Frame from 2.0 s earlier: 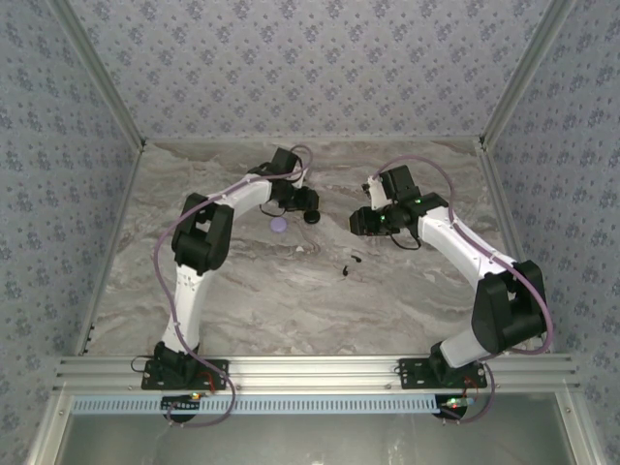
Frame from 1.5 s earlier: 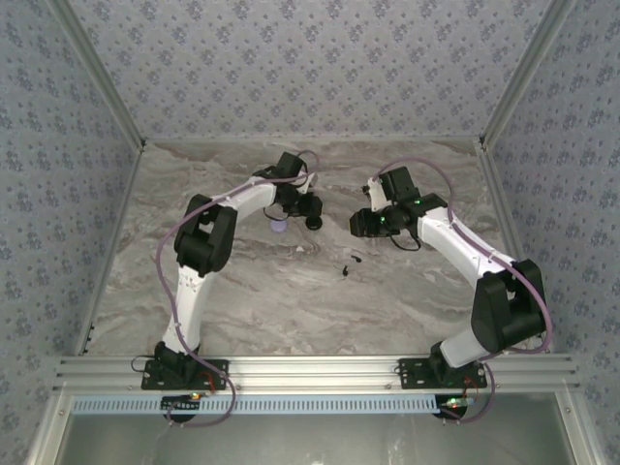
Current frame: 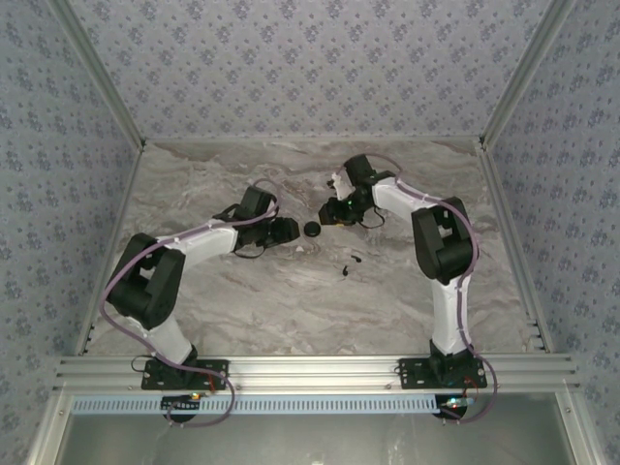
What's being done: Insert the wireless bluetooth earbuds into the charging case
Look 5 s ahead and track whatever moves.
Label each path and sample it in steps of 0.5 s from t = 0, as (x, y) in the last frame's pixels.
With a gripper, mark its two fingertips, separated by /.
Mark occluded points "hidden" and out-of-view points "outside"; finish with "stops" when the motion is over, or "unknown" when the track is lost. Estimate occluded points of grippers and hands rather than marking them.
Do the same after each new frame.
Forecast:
black round charging case: (312, 229) (312, 229) (312, 229) (313, 229) (314, 228) (315, 228) (316, 228) (317, 228) (315, 224) (316, 217) (318, 211)
robot's left gripper: (284, 237)/(297, 233) (290, 236)/(302, 230) (296, 237)/(306, 231) (304, 232)/(312, 227) (307, 230)/(314, 225) (310, 229)/(315, 225) (310, 229)/(316, 225) (311, 228)/(316, 225) (310, 227)/(314, 225) (308, 194)/(312, 194) (312, 200)/(315, 200)
robot's right gripper: (321, 223)/(329, 224) (318, 223)/(324, 224) (316, 224)/(322, 224) (316, 224)/(321, 225) (318, 224)/(323, 225) (320, 224)/(324, 225) (321, 224)/(325, 225) (321, 225)/(326, 226) (331, 219)/(339, 221) (343, 197)/(351, 198) (335, 197)/(340, 195)

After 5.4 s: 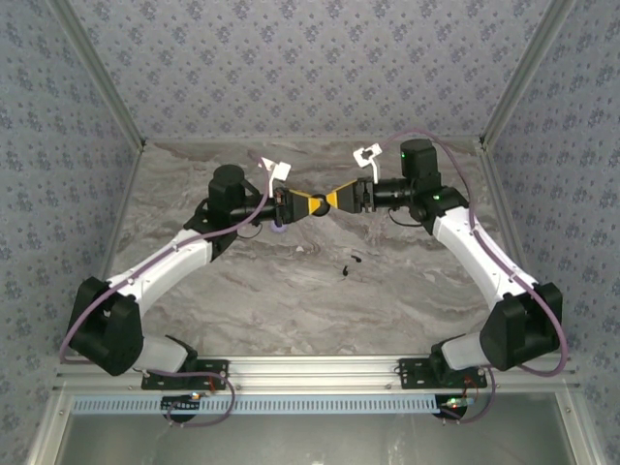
black round charging case: (320, 205) (320, 206) (320, 206) (319, 206) (319, 204) (319, 205) (320, 209) (321, 216) stops
robot's left gripper: (315, 201)/(317, 203) (317, 203)/(319, 205) (317, 204)/(319, 206) (315, 201)/(320, 206) (316, 203)/(321, 207) (319, 206)/(321, 208) (318, 210)/(320, 213) (321, 213)/(323, 218) (322, 218)/(324, 223) (323, 226)/(325, 231) (323, 224)/(324, 229)
robot's right gripper: (327, 199)/(333, 195) (324, 204)/(328, 201) (323, 204)/(326, 203) (323, 202)/(325, 201) (323, 200)/(325, 198) (323, 201)/(326, 198) (325, 205)/(331, 201) (324, 214)/(331, 207) (325, 218)/(333, 211) (329, 211)/(339, 204) (335, 206)/(347, 200)

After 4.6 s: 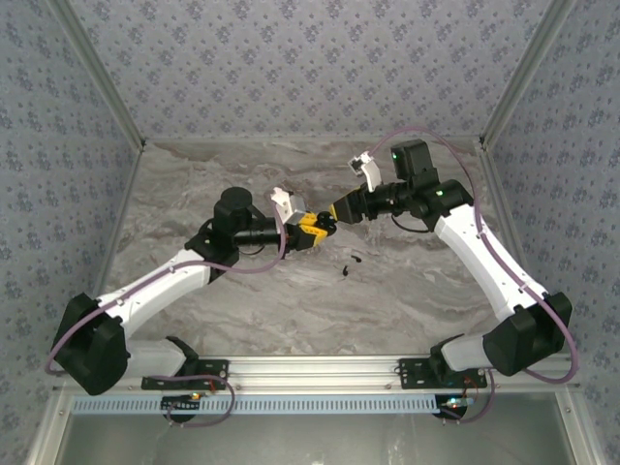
black round charging case: (325, 223) (322, 219) (318, 218) (314, 222) (312, 223) stops
robot's left gripper: (323, 226)/(325, 231) (322, 222)/(324, 227) (314, 221)/(317, 226) (311, 226)/(314, 231) (308, 229)/(312, 234) stops
robot's right gripper: (330, 210)/(340, 203) (342, 201)/(357, 195) (361, 221)/(376, 219) (357, 256)/(363, 256) (355, 266)/(358, 266) (359, 264)/(362, 264) (360, 257)/(362, 257) (359, 254)/(363, 254) (351, 242)/(361, 241) (349, 248)/(359, 248) (349, 249)/(358, 249)

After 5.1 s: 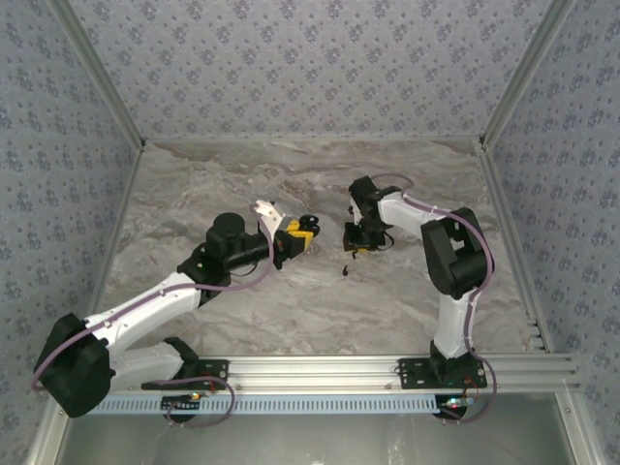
black round charging case: (308, 227) (308, 227) (307, 227) (307, 227) (309, 224) (306, 218) (309, 216) (313, 214) stops
black earbud: (355, 254) (355, 254) (355, 254) (357, 254) (353, 232) (346, 215) (337, 204) (325, 202) (319, 203) stops
robot's left gripper: (306, 229)/(310, 234) (306, 230)/(310, 234) (305, 230)/(309, 235) (306, 230)/(309, 234) (307, 228)/(311, 231) (305, 221)/(310, 223) (307, 220)/(311, 223) (313, 219)/(317, 222) (313, 213)/(317, 216) stops
robot's right gripper: (349, 250)/(358, 250) (350, 251)/(357, 250) (352, 251)/(357, 250) (355, 248)/(360, 249) (352, 227)/(355, 228) (344, 206)/(347, 208) (338, 196)/(340, 197) (322, 194)/(324, 194) (319, 196)/(321, 195) stops

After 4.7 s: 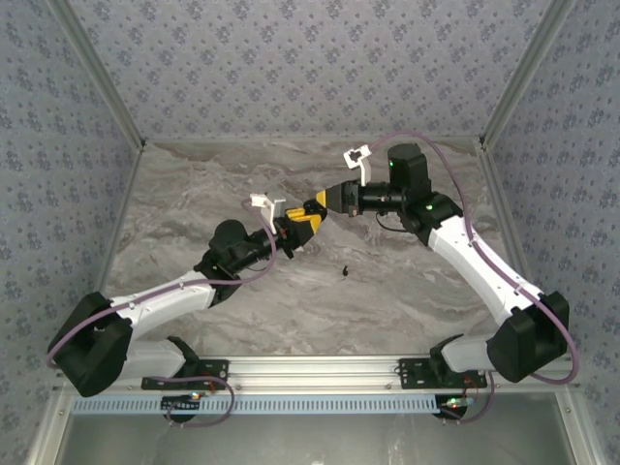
black round charging case: (315, 210) (315, 210) (314, 210) (314, 210) (313, 211) (309, 215) (303, 218) stops
black earbud: (318, 204) (317, 205) (317, 206) (317, 208) (316, 210) (313, 214) (307, 217) stops
robot's left gripper: (314, 214)/(317, 217) (314, 214)/(317, 217) (314, 214)/(317, 217) (314, 214)/(317, 216) (313, 214)/(317, 217) (308, 219)/(312, 221) (300, 223)/(305, 226) stops
robot's right gripper: (317, 197)/(320, 196) (317, 198)/(319, 197) (317, 199)/(320, 198) (317, 201)/(319, 200) (316, 207)/(324, 203) (338, 206)/(352, 203) (354, 242)/(369, 242) (353, 263)/(367, 264) (344, 272)/(355, 273) (339, 272)/(348, 272) (342, 263)/(346, 263)

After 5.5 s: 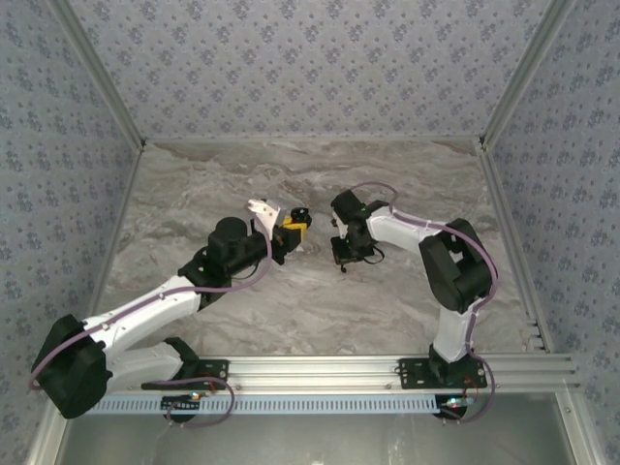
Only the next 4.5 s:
robot's right gripper: (340, 261)/(344, 261) (331, 267)/(335, 266) (335, 273)/(339, 272) (346, 271)/(350, 270) (352, 265)/(356, 264) (351, 261)/(354, 259) (342, 253)/(356, 252) (339, 257)/(353, 258) (340, 256)/(350, 257) (341, 253)/(350, 253)

